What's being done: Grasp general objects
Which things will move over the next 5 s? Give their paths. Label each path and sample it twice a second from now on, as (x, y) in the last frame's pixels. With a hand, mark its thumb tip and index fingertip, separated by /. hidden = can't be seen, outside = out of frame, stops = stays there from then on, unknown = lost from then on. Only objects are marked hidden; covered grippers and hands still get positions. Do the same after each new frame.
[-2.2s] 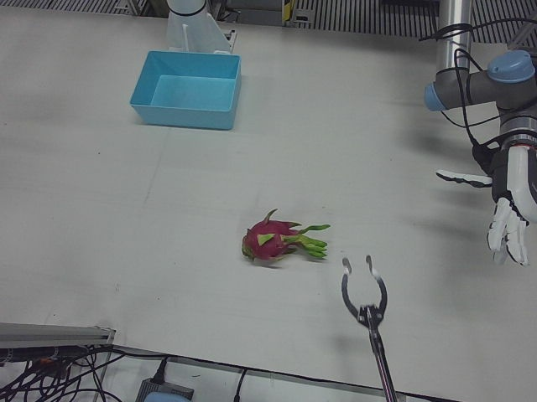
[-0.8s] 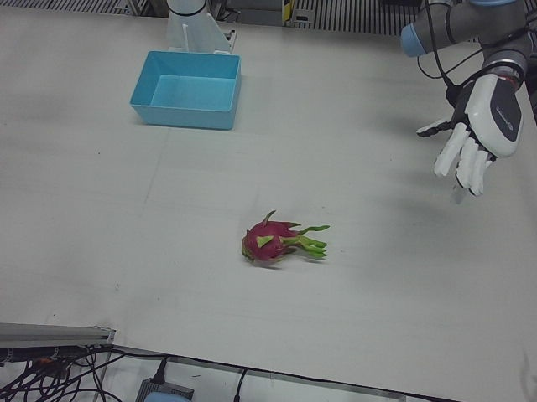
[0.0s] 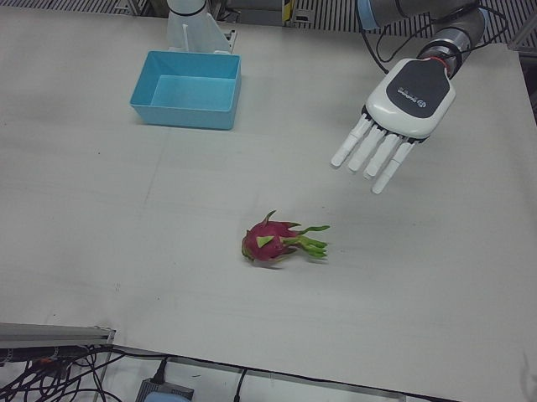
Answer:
white five-fingered robot hand: (375, 120)/(335, 163) (314, 142)/(274, 178) (254, 165)/(213, 194) (224, 182)/(182, 212) (235, 197)/(198, 233) (250, 211)/(219, 254) (250, 216)/(217, 261) (250, 221)/(217, 267) (266, 233)/(241, 284) (268, 231)/(243, 281) (269, 229)/(246, 279)

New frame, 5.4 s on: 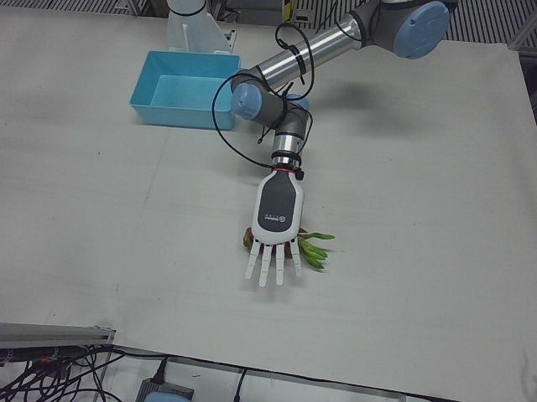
pink dragon fruit: (281, 241) (281, 242) (281, 241) (280, 240) (279, 238) (270, 227) (257, 210) (242, 191) (223, 164) (204, 138) (190, 110)
white five-fingered robot hand: (270, 228)/(248, 277) (272, 230)/(254, 278) (272, 231)/(257, 275) (271, 231)/(257, 269) (270, 232)/(257, 263) (262, 220)/(248, 248) (251, 203)/(234, 230) (238, 184)/(218, 207) (220, 159)/(194, 172) (203, 135)/(170, 136) (190, 109)/(156, 101)

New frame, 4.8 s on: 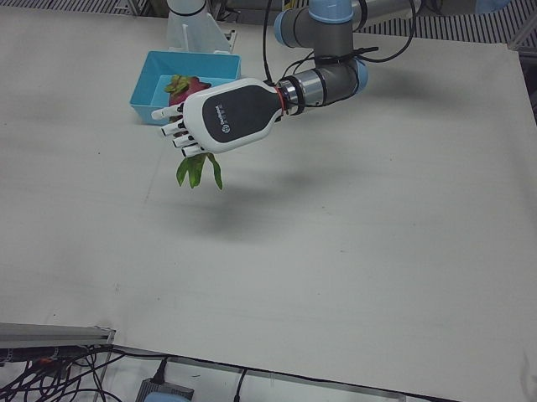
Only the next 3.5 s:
pink dragon fruit: (192, 121) (186, 93) (179, 66) (175, 53) (172, 39) (176, 49) (184, 69) (192, 89)
white five-fingered robot hand: (192, 120)/(156, 115) (188, 92)/(155, 81) (183, 66)/(154, 48) (178, 53)/(154, 34) (172, 40)/(153, 19) (164, 36)/(144, 12) (155, 36)/(131, 8) (146, 36)/(118, 4)

